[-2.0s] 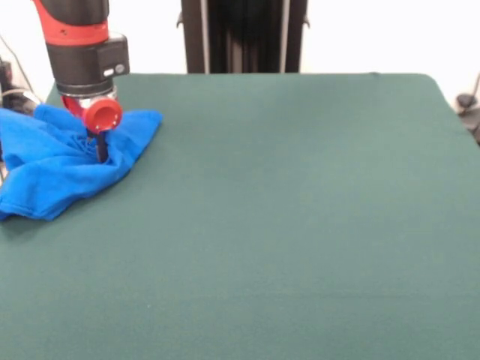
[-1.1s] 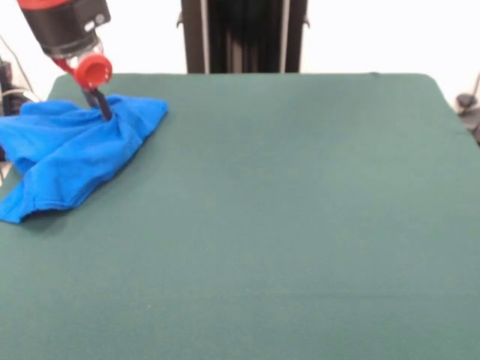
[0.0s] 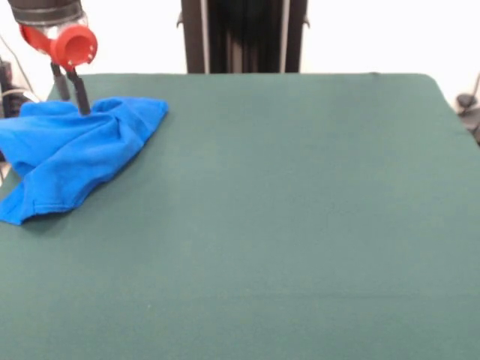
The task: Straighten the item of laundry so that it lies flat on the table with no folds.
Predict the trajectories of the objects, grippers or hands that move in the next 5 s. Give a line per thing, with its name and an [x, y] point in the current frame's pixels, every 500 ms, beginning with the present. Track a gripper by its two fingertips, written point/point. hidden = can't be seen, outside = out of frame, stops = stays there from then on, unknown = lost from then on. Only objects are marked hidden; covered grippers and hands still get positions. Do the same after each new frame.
robot gripper: [66, 100]/[85, 114] [102, 130]/[124, 145] [132, 139]/[155, 153] [132, 160]/[155, 177] [139, 164]/[162, 182] [144, 133]/[167, 151] [144, 85]/[165, 104] [125, 67]/[146, 88] [118, 92]/[139, 111] [111, 123]/[131, 143] [110, 129]/[131, 150]

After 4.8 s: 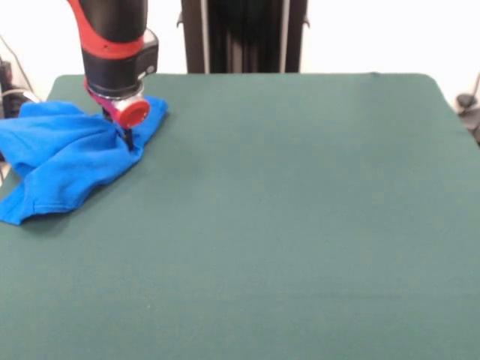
blue shirt: [73, 153] [73, 153] [73, 153] [73, 153] [74, 154] [75, 154] [75, 154] [75, 154] [75, 156] [78, 160] [81, 163]
robot gripper: [109, 129]/[131, 150] [110, 129]/[131, 150] [112, 128]/[132, 149] [113, 126]/[133, 148] [118, 122]/[137, 146] [124, 106]/[144, 126] [114, 105]/[133, 124] [84, 133]/[102, 154] [74, 158]/[91, 181] [91, 156]/[108, 179] [106, 138]/[125, 160]

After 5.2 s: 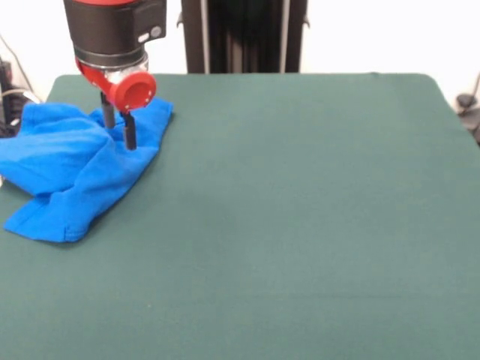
robot gripper: [110, 128]/[131, 149] [111, 130]/[130, 152] [111, 136]/[128, 157] [124, 143]/[140, 165] [134, 151]/[151, 174] [151, 166]/[169, 188] [159, 168]/[181, 189] [167, 148]/[191, 169] [165, 120]/[191, 141] [157, 113]/[184, 134] [148, 129]/[176, 150]

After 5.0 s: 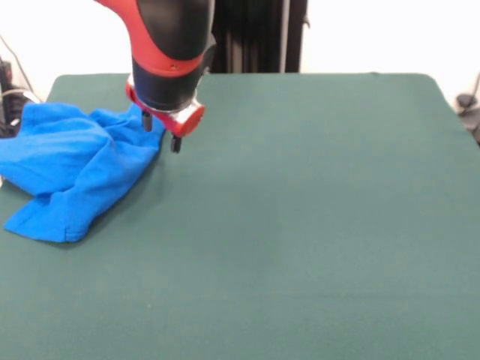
blue shirt: [83, 164] [83, 164] [83, 164] [83, 164] [83, 165] [95, 168] [145, 185] [181, 204] [201, 216] [208, 218] [211, 217]
robot gripper: [148, 131]/[175, 152] [144, 147]/[172, 167] [143, 148]/[170, 168] [143, 153]/[160, 167] [149, 159]/[158, 167] [169, 159]/[178, 168] [225, 173]/[233, 181] [257, 197]/[265, 206] [280, 227]/[287, 238] [291, 240]/[301, 255] [294, 231]/[311, 255]

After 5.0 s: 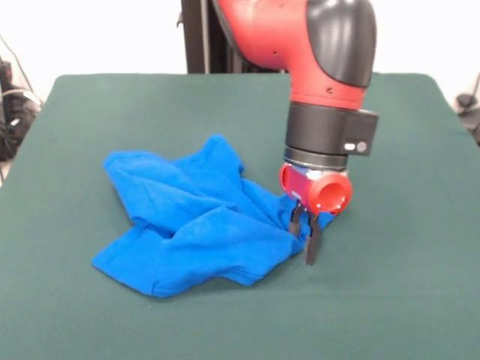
blue shirt: [209, 219] [222, 199] [223, 185] stops
robot gripper: [293, 239]/[310, 264] [297, 160]/[319, 178] [221, 77]/[239, 101] [160, 69]/[165, 88] [103, 67]/[109, 87] [107, 93]/[115, 115] [142, 119]/[153, 136] [169, 127]/[187, 143] [180, 137]/[202, 153] [176, 141]/[200, 157] [177, 144]/[193, 156]

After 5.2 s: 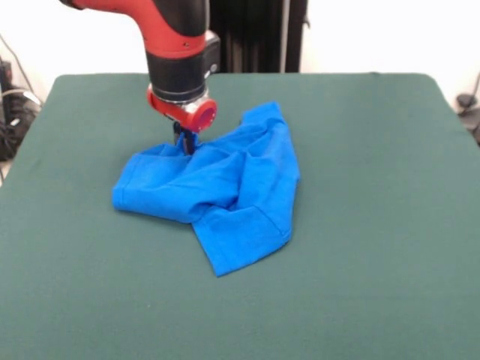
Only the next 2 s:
blue shirt: [220, 186] [219, 186] [214, 184] [186, 175] [140, 164]
robot gripper: [179, 146]/[190, 155] [177, 146]/[188, 155] [163, 144]/[173, 153] [120, 140]/[129, 149] [69, 132]/[76, 140]

